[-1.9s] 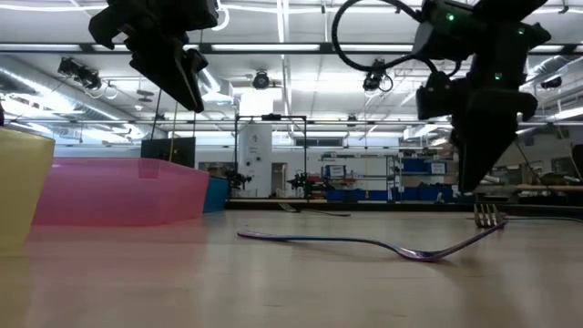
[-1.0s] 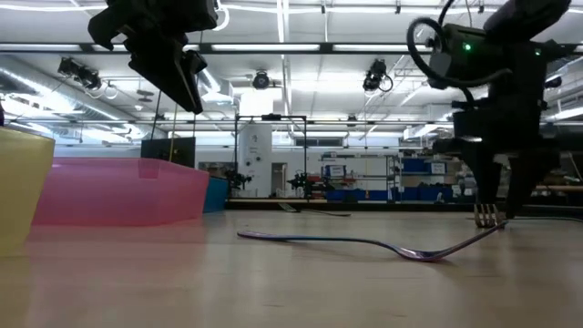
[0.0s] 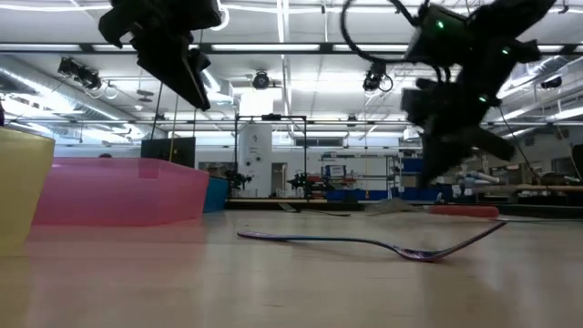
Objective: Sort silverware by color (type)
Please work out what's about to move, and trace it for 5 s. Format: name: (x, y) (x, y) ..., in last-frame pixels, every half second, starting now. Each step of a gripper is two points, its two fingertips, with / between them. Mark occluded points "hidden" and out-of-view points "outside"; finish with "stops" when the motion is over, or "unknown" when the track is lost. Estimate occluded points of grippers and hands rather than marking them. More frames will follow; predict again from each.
red-handled fork: (433, 210) (427, 210) (421, 211) (420, 211) (421, 211) (388, 178) (354, 84) (339, 31) (334, 29) (329, 26) (325, 29)
robot's left gripper: (207, 108)/(201, 106) (216, 112)/(213, 110) (217, 112)/(214, 111) (217, 112)/(214, 110) (217, 112)/(215, 110) (227, 105)/(225, 103) (262, 83)/(263, 80) (295, 22)/(296, 15) (321, 19)/(322, 12) (320, 27)/(321, 21) (318, 30)/(318, 23)
robot's right gripper: (420, 186)/(420, 186) (412, 175)/(412, 174) (430, 198)/(428, 196) (428, 204)/(427, 202) (433, 215)/(432, 214) (408, 201)/(409, 200) (342, 69)/(342, 70) (343, 23)/(343, 24) (334, 29)/(334, 31) (320, 37)/(320, 38) (323, 37)/(323, 39)

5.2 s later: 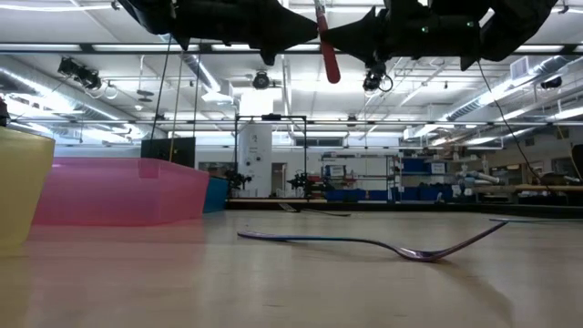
red-handled fork: (324, 32) (322, 41) (322, 41) (322, 41) (322, 41) (322, 40) (315, 42) (309, 44) (252, 90) (195, 137) hidden
robot's left gripper: (318, 30)/(318, 23) (316, 40)/(316, 33) (314, 49)/(314, 43) (317, 36)/(317, 30) (317, 33)/(317, 27) (318, 29)/(317, 23) (318, 25)/(318, 19) (318, 26)/(318, 24) (290, 68)/(290, 67) (209, 140)/(209, 140) (173, 175)/(173, 175)
robot's right gripper: (322, 39)/(322, 41) (322, 51)/(322, 52) (323, 49)/(323, 50) (323, 49)/(323, 51) (322, 49)/(322, 50) (321, 48)/(321, 49) (308, 48)/(308, 50) (308, 51)/(308, 54) (310, 59)/(311, 62) stops

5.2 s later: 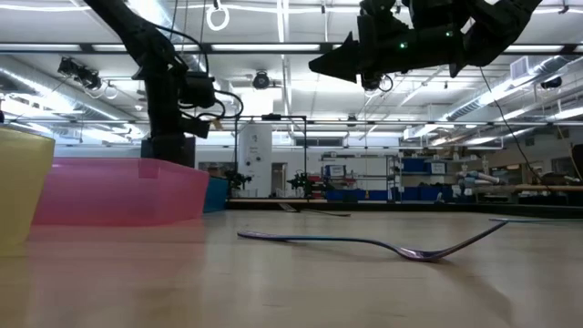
iridescent metal fork: (559, 220) (559, 220) (559, 220) (559, 220) (559, 220) (558, 220) (529, 212) (434, 146) (358, 84) (356, 80) (355, 77)
robot's left gripper: (171, 181)/(172, 182) (178, 180)/(179, 182) (197, 170)/(196, 171) (228, 156)/(224, 157) (242, 145)/(238, 146) (243, 145)/(239, 146) (257, 135)/(255, 136) (282, 119)/(284, 118) (322, 79)/(327, 74) (333, 46)/(337, 38) (334, 43)/(338, 35)
robot's right gripper: (310, 64)/(311, 67) (310, 70)/(312, 73) (353, 116)/(356, 117) (492, 191)/(496, 191) (581, 225)/outside (581, 234)/outside (526, 215)/(526, 215) (383, 138)/(383, 138) (352, 78)/(353, 79) (354, 78)/(355, 78) (350, 74)/(351, 74)

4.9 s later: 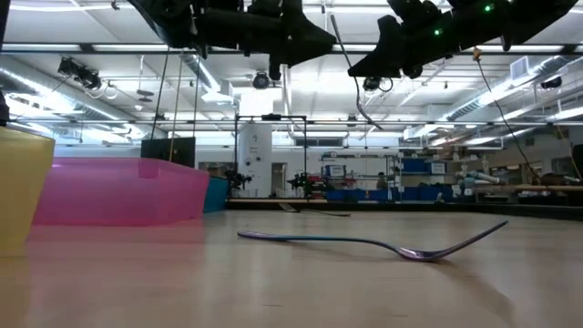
iridescent metal fork: (355, 77) (355, 77) (355, 77) (356, 79) (331, 73) (289, 60) (263, 53) hidden hidden (60, 113) hidden
robot's left gripper: (331, 47)/(335, 39) (335, 51)/(339, 44) (340, 49)/(344, 41) (357, 59)/(361, 53) (358, 62)/(358, 62) (341, 69)/(341, 69) (227, 22)/(227, 22) outside (31, 60)/(30, 59) (121, 99)/(121, 99) (100, 146)/(96, 145)

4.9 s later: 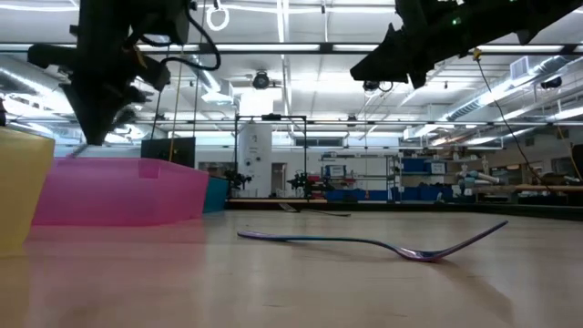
black metal fork: (313, 210) (313, 210) (313, 210) (313, 210) (313, 210) (315, 210) (318, 210) (327, 196) (349, 149) (371, 93) (376, 56)
robot's left gripper: (98, 143)/(96, 143) (135, 133)/(130, 132) (230, 80)/(229, 78) (226, 86)/(226, 85) (221, 90)/(220, 89) (221, 90)/(220, 89) (220, 90)/(219, 89) (210, 103)/(210, 102) (206, 129)/(206, 129) (218, 141)/(219, 140) (242, 125)/(243, 122)
robot's right gripper: (351, 73)/(353, 77) (347, 86)/(351, 88) (325, 117)/(329, 119) (304, 162)/(308, 163) (302, 195)/(306, 196) (307, 210)/(311, 210) (310, 211)/(311, 211) (315, 193)/(316, 193) (337, 147)/(337, 147) (364, 91)/(364, 91) (371, 57)/(372, 58)

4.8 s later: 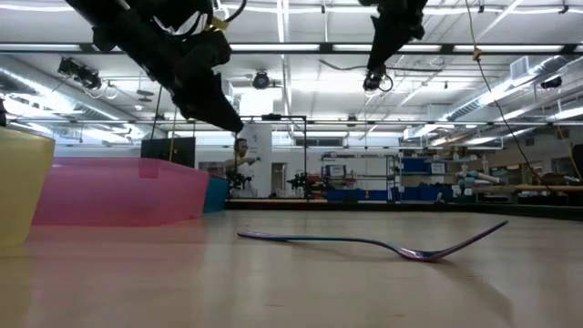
black metal fork: (379, 67) (372, 40) (351, 14) (329, 3) (308, 7) (294, 19) (277, 36) (245, 49) (226, 56) hidden hidden
robot's left gripper: (239, 130)/(241, 127) (247, 106)/(247, 100) (257, 13)/outside outside outside outside outside (265, 17)/(265, 17) outside outside outside
robot's right gripper: (371, 69)/(371, 69) (363, 43)/(363, 43) (307, 0)/(308, 1) outside outside outside/(275, 0) (271, 6)/(274, 7) (275, 5)/(283, 8) (295, 25)/(302, 26) (298, 38)/(305, 39) (298, 51)/(304, 51)

